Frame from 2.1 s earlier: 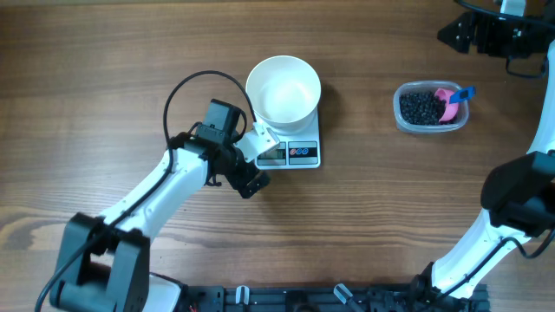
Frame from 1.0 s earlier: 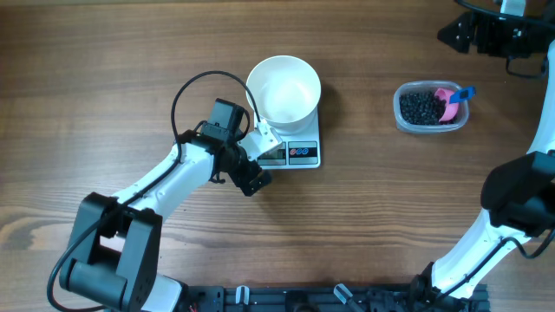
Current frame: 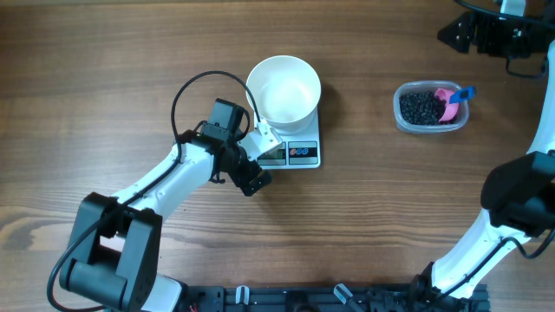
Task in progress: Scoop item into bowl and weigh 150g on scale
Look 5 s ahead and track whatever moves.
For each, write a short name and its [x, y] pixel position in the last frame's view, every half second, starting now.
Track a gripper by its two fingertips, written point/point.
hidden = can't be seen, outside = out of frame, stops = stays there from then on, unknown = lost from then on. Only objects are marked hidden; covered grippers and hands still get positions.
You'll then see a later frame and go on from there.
pink scoop with blue handle: [453, 101] [453, 101] [453, 101] [453, 101] [449, 101] [441, 102] [437, 103] [440, 104] [445, 106] [456, 104] [456, 92]
robot's right gripper: [438, 36]/[471, 39] [457, 27]/[493, 40] [462, 72]/[500, 90] [451, 91]/[468, 98] [459, 92]/[460, 93] [443, 90]/[445, 91] [435, 87]/[437, 88] [446, 90]/[448, 91] [461, 104]/[463, 106] [472, 102]/[473, 104] [491, 95]/[491, 97]

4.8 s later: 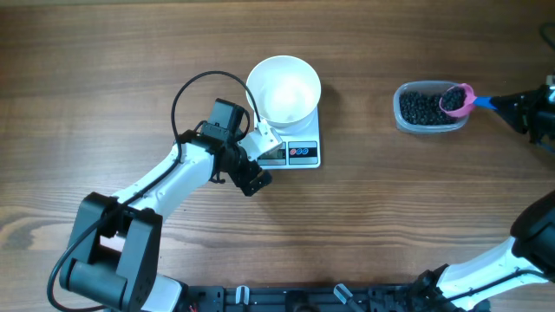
pink scoop with blue handle: [464, 101] [443, 80] [377, 54] [299, 58] [293, 69] [297, 47] [301, 43] [338, 58] [398, 83] [443, 104] [430, 105]
robot's right gripper: [492, 101]/[493, 103] [488, 84]/[487, 86] [399, 44]/[400, 45] [316, 56]/[317, 56] [312, 69]/[313, 68] [319, 53]/[320, 50] [325, 48]/[326, 45] [408, 28]/[410, 28] [478, 88]/[480, 88] [445, 102]/[446, 104] [426, 114]/[428, 116]

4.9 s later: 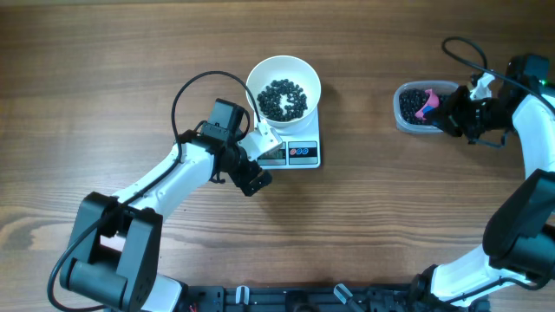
pink scoop with blue handle: [431, 106] [427, 103] [434, 98] [442, 93] [444, 77] [355, 52] [312, 52] [306, 43] [311, 20] [314, 22] [366, 43]
robot's right gripper: [425, 117]/[426, 119] [432, 102]/[433, 104] [450, 105]/[452, 106] [466, 106]/[466, 107] [467, 91]/[467, 92] [379, 53]/[379, 53] [326, 64]/[327, 63] [330, 54]/[331, 52] [339, 24]/[340, 22] [336, 45]/[337, 43] [392, 26]/[393, 26]

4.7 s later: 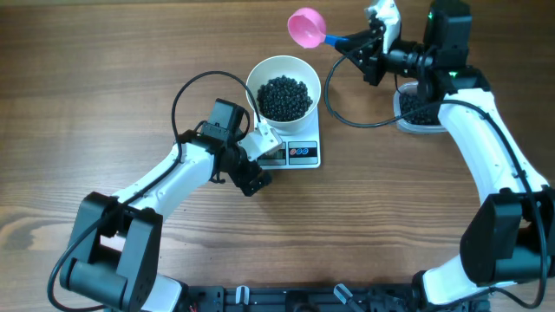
pink scoop with blue handle: [314, 30] [401, 52] [488, 73] hidden hidden [466, 81] [437, 96] [423, 102] [425, 100] [431, 97] [421, 88]
robot's right gripper: [338, 44]/[339, 43] [440, 29]/[440, 30] [500, 83]/[501, 84] outside outside [454, 79]/[456, 79] [443, 88]/[445, 88] [426, 95]/[428, 95] [425, 98]/[426, 98] [450, 96]/[451, 97] [454, 85]/[455, 85]

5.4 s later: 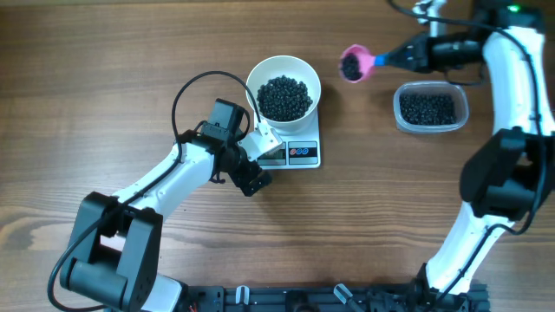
pink scoop with blue handle: [362, 63] [309, 64] [302, 57] [297, 50] [324, 54] [367, 63] [441, 92] [439, 104] [435, 107] [442, 107] [446, 102]
robot's right gripper: [382, 61]/[383, 61] [323, 58]/[324, 57] [302, 51]/[302, 50] [309, 48]/[309, 47] [308, 44]/[309, 42] [399, 60]/[400, 59] [468, 84]/[470, 83] [446, 103]/[447, 103] [431, 108]/[432, 108] [450, 110]/[452, 110] [459, 101]/[460, 102]

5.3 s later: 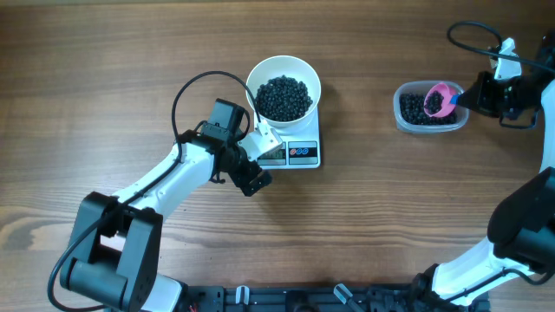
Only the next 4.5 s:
pink scoop with blue handle: [446, 100] [442, 98] [428, 61] [330, 40] [294, 64] [299, 61] [300, 61] [299, 62] [296, 62] [299, 58]
robot's right gripper: [459, 101]/[460, 101] [456, 99]/[457, 100] [456, 60]/[457, 60] [353, 44]/[354, 44] [312, 65]/[313, 63] [316, 63]/[316, 62] stops

